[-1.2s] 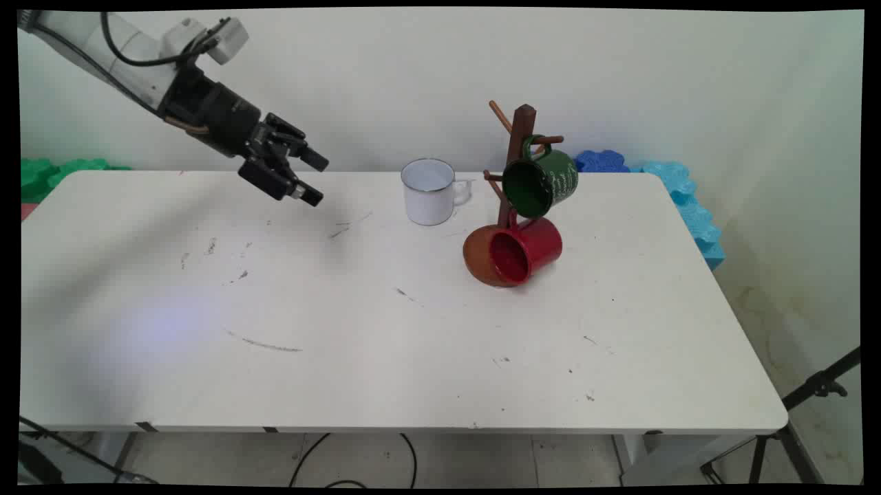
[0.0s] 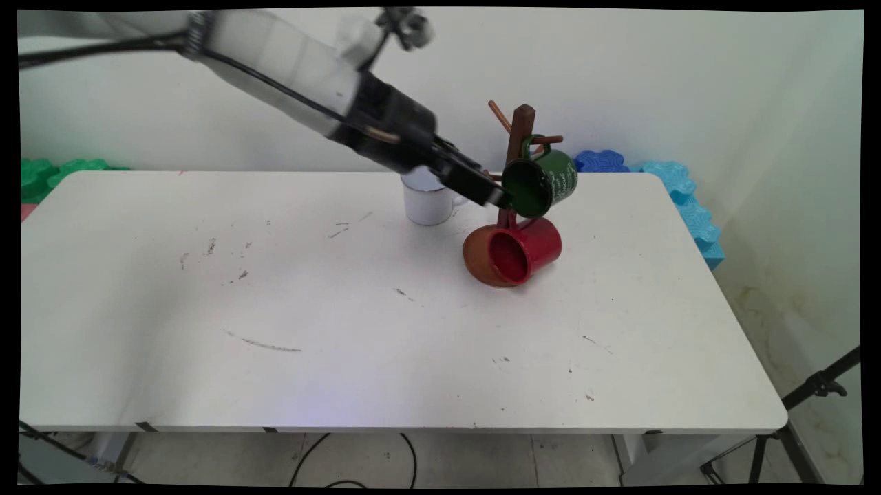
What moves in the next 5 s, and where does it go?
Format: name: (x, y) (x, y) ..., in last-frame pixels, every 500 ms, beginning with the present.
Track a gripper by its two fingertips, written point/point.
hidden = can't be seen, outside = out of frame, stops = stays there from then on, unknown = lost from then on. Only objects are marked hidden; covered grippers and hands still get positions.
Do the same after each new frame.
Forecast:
green mug: (540, 180) (540, 180) (540, 180) (540, 180) (540, 180) (540, 180) (551, 180) (566, 179) (579, 171) (591, 161) (575, 155)
black robot gripper: (507, 202)/(498, 186) (545, 219)/(534, 199) (584, 235)/(570, 213) (590, 230)/(575, 208) (593, 223)/(576, 201) (596, 216)/(576, 194) (593, 208)/(578, 191) (590, 200)/(580, 190) (601, 189)/(592, 181) (615, 177)/(606, 169) (600, 174)/(593, 165)

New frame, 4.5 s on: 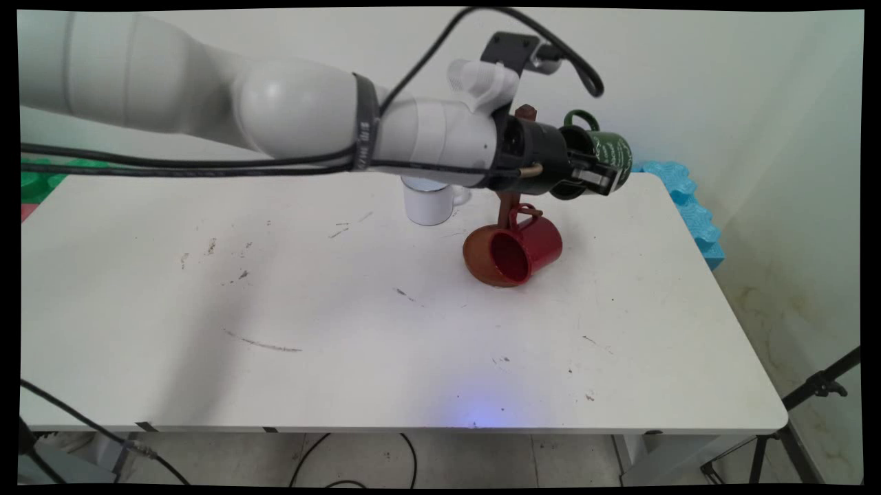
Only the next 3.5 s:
green mug: (592, 159) (574, 154) (500, 165) (425, 181) (370, 200) (366, 213) (379, 224) (388, 234)
black robot gripper: (615, 176)/(607, 168) (599, 173)/(592, 165) (516, 188)/(513, 180) (432, 206)/(431, 198) (370, 224)/(370, 217) (361, 234)/(363, 228) (372, 245)/(374, 238) (379, 253)/(382, 245)

